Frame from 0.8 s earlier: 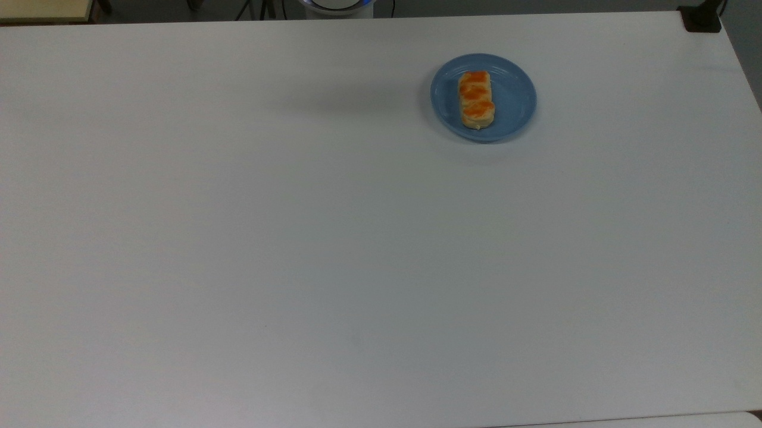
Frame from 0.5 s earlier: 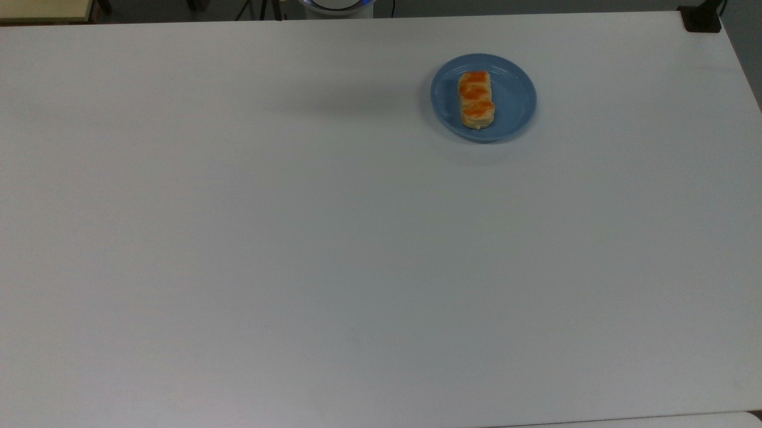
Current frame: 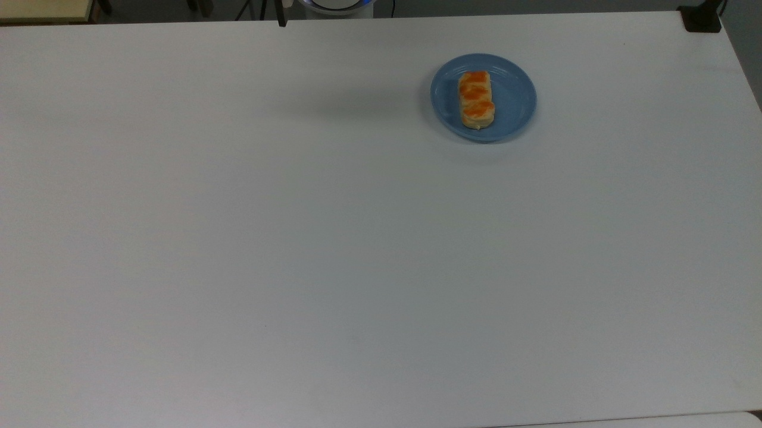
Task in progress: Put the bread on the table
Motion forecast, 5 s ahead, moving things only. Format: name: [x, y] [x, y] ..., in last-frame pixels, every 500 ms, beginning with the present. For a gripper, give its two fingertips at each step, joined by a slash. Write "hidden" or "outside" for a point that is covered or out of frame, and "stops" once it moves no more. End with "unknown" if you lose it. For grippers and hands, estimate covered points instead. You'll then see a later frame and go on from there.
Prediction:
golden bread roll: [476, 100] [476, 100] [476, 100] [476, 100] [476, 100] [476, 100] [479, 99] [460, 97] [377, 117] [320, 146] [292, 168]
gripper: [214, 31]/[280, 30] [217, 33]/[283, 31] [299, 51]/[363, 43] [387, 59]/[441, 43] [449, 86]/[499, 72] [476, 98]/[521, 86] [489, 102]/[509, 97] [473, 88]/[494, 81] [372, 128]/[394, 122] [310, 173]/[331, 169] [302, 192]/[326, 186]

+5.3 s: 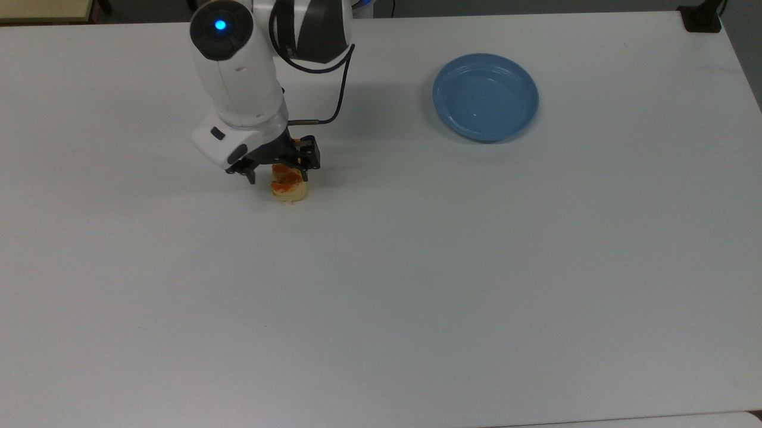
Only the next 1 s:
gripper: [275, 192]/[323, 185] [233, 121]/[291, 124] [225, 22]/[289, 25]

